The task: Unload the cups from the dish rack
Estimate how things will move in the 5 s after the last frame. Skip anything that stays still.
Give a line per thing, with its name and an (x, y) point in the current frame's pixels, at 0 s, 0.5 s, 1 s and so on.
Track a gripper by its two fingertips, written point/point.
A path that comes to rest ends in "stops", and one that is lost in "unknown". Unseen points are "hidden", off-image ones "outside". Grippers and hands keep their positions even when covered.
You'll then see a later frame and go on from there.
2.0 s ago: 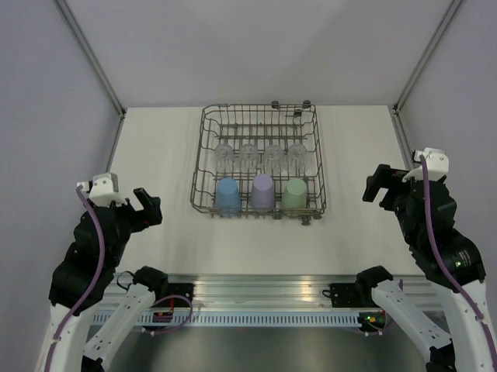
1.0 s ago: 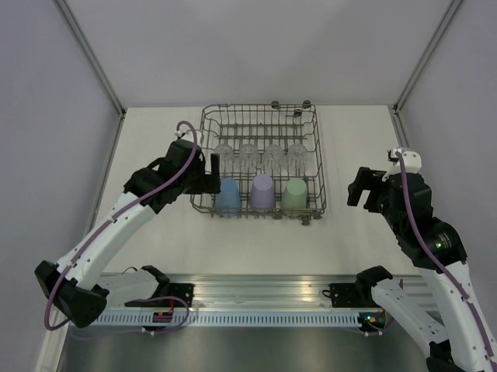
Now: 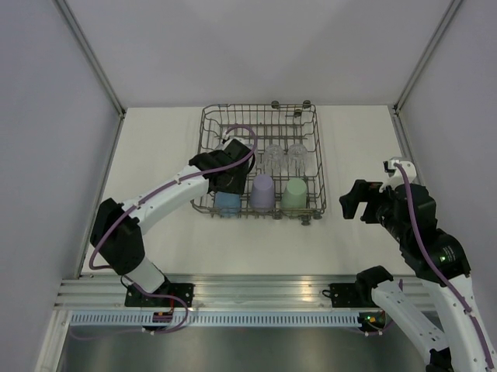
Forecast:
blue plastic cup: (228, 197) (228, 196) (237, 171) (268, 174) (286, 177) (291, 177) (311, 144) (327, 139) (343, 141) (345, 144) (345, 144)
robot's left gripper: (217, 185)/(236, 189) (217, 184)/(236, 187) (209, 163)/(229, 163) (241, 165)/(249, 166) (262, 170)/(266, 169) (264, 172)/(269, 170) (217, 168)/(238, 164) (190, 182)/(216, 181) (180, 191)/(208, 193) (180, 193)/(208, 196) (186, 194)/(214, 197)
robot's right gripper: (341, 197)/(371, 198) (343, 199)/(372, 199) (324, 194)/(347, 192) (303, 195)/(309, 186) (305, 193)/(305, 186) (307, 189)/(307, 189) (316, 149)/(316, 149) (332, 123)/(332, 123) (338, 128)/(338, 128) (336, 140)/(336, 140) (327, 133)/(352, 131)

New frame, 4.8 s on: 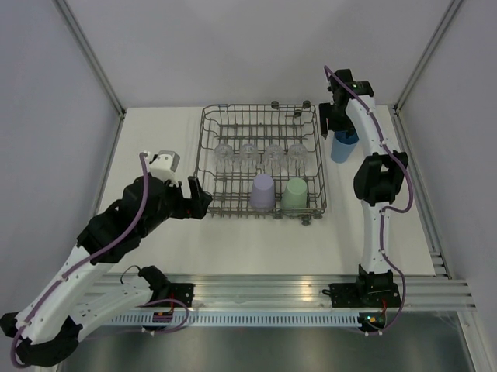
purple plastic cup: (262, 193) (262, 193) (262, 193) (262, 193) (262, 193) (262, 186) (263, 175) (273, 172) (282, 174) (286, 171) (307, 138)
robot's left gripper: (183, 194)/(211, 197) (197, 191)/(226, 194) (230, 180)/(259, 185) (251, 177)/(279, 183) (254, 182)/(273, 187) (253, 177)/(272, 182) (241, 159)/(262, 161) (254, 162)/(266, 166) (259, 167)/(268, 167) (259, 170)/(267, 169) (236, 163)/(256, 158)
robot's right gripper: (327, 138)/(346, 137) (343, 116)/(373, 116) (354, 133)/(384, 136) (347, 172)/(373, 176) (340, 176)/(364, 177) (335, 177)/(359, 177) (309, 183)/(321, 181) (296, 190)/(294, 182) (297, 194)/(295, 186) (297, 188)/(297, 188) (305, 154)/(305, 154)

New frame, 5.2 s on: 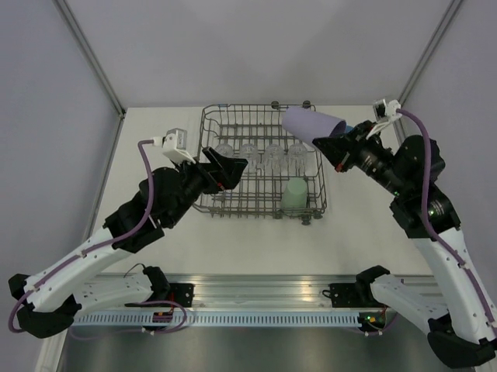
purple plastic cup: (314, 128) (363, 114) (389, 129) (377, 146) stops
robot's left gripper: (221, 164)/(245, 160) (186, 175)/(216, 175) (188, 186)/(218, 189) (189, 187)/(219, 190) (190, 187)/(219, 190) (190, 187)/(220, 190) (190, 187)/(220, 190) (191, 187)/(221, 191) (205, 181)/(235, 185) (252, 176)/(281, 184) (277, 178)/(304, 188)
robot's right gripper: (316, 138)/(316, 138) (361, 111)/(361, 111) (383, 127)/(383, 127) (370, 139)/(370, 139) (364, 141)/(364, 141) (363, 141)/(364, 141) (362, 141)/(366, 142) (369, 131)/(374, 131) (364, 116)/(393, 122) (360, 145)/(390, 151) (366, 164)/(397, 168)

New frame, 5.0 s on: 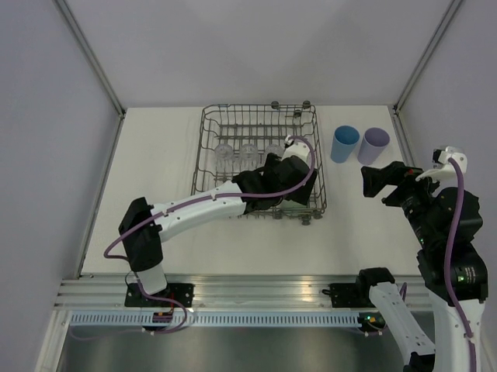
green plastic cup: (294, 197) (294, 197) (294, 197) (294, 194) (290, 180) (271, 171) (279, 177) (288, 177) (290, 174) (293, 160) (334, 140)
robot's left gripper: (278, 179)/(305, 190) (282, 185)/(308, 196) (285, 181)/(307, 190) (288, 182)/(306, 189) (273, 159)/(294, 165) (243, 162)/(258, 164) (254, 164)/(261, 166) (261, 163)/(267, 165) (264, 158)/(269, 160) (268, 167)/(279, 168) (250, 165)/(269, 163)
robot's right gripper: (365, 166)/(395, 170) (358, 175)/(389, 177) (353, 178)/(383, 177) (351, 178)/(381, 177) (339, 178)/(366, 174) (313, 183)/(320, 175) (310, 182)/(310, 179) (312, 184)/(312, 184) (314, 182)/(314, 182) (316, 168)/(316, 168) (343, 143)/(343, 143)

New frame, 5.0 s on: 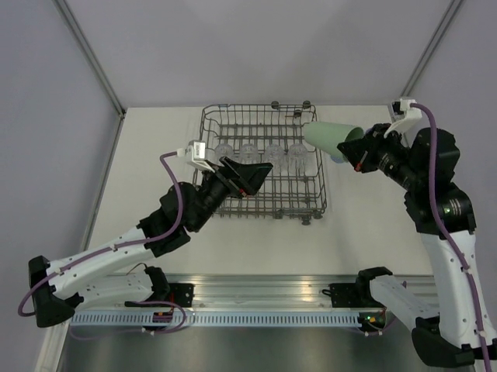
green plastic cup: (332, 139) (363, 155) (375, 167) stops
robot's left gripper: (252, 165)/(270, 163) (219, 170)/(245, 171) (198, 184)/(227, 191) (194, 186)/(224, 194) (194, 187)/(223, 194) (193, 187)/(222, 194) (198, 183)/(229, 189) (205, 163)/(235, 163) (209, 149)/(235, 150) (212, 152)/(235, 152) (215, 154)/(233, 155)
robot's right gripper: (341, 144)/(341, 144) (357, 153)/(357, 153) (374, 158)/(374, 158) (368, 164)/(368, 164) (368, 163)/(369, 163) (366, 163)/(372, 163) (363, 142)/(394, 145) (341, 160)/(368, 160) (323, 177)/(343, 175) (318, 182)/(338, 176) (318, 182)/(338, 176)

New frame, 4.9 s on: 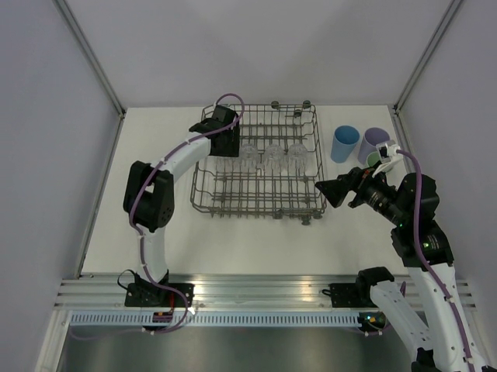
clear faceted cup: (224, 157) (222, 146) (234, 124) (254, 134) (267, 140) (267, 138) (270, 136) (280, 148) (284, 152) (292, 151) (312, 144)
robot's left gripper: (215, 154)/(233, 155) (211, 139)/(230, 139) (213, 121)/(232, 121) (245, 134)/(250, 131) (254, 142)/(254, 136) (256, 142)/(256, 137) (258, 145)/(258, 140) (269, 157)/(268, 154) (272, 153)/(271, 151) (270, 150)/(274, 147) (255, 152)/(268, 148)
robot's right gripper: (317, 182)/(337, 176) (318, 181)/(339, 175) (305, 171)/(314, 165) (280, 167)/(277, 156) (283, 160)/(287, 146) (279, 157)/(285, 146) (288, 152)/(300, 139) (289, 153)/(290, 151) (290, 164)/(290, 162) (294, 164)/(294, 164) (319, 148)/(320, 147)

